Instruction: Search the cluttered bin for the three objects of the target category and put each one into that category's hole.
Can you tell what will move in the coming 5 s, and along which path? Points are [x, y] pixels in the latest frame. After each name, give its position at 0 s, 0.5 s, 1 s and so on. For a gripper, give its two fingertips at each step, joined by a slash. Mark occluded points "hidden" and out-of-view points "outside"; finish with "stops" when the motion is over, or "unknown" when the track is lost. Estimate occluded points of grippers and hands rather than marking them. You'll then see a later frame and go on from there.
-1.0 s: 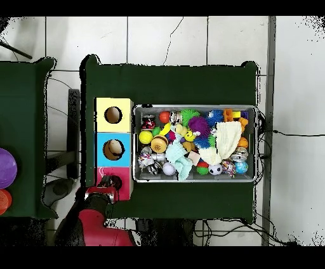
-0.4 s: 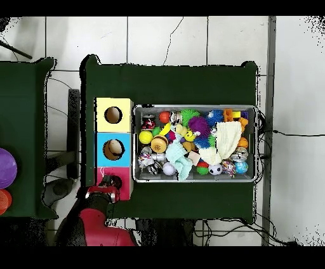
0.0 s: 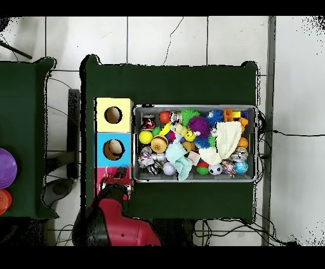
small tiger plush toy with white loop: [119, 174] [123, 173] [114, 177] [110, 181] [110, 181] [112, 181] [113, 180] [113, 180] [113, 180] [112, 182] [111, 183]
gripper: [124, 168]/[124, 168] [132, 165]/[132, 165] [120, 170]/[120, 170] [109, 177]/[109, 177] [110, 177]/[110, 177] [117, 176]/[117, 176] [121, 176]/[121, 176] [123, 175]/[123, 175] [123, 175]/[123, 175] [121, 178]/[121, 178] [121, 180]/[121, 180]

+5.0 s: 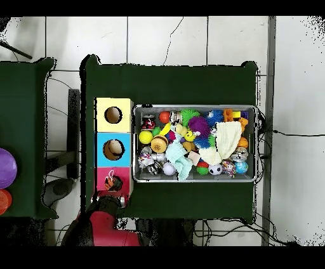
gripper: [121, 181]/[121, 181] [121, 181]/[121, 181] [123, 182]/[123, 182] [124, 184]/[124, 184] [118, 188]/[118, 188] [112, 189]/[112, 189] [111, 179]/[111, 179] [106, 171]/[106, 171] [109, 169]/[109, 169] stops

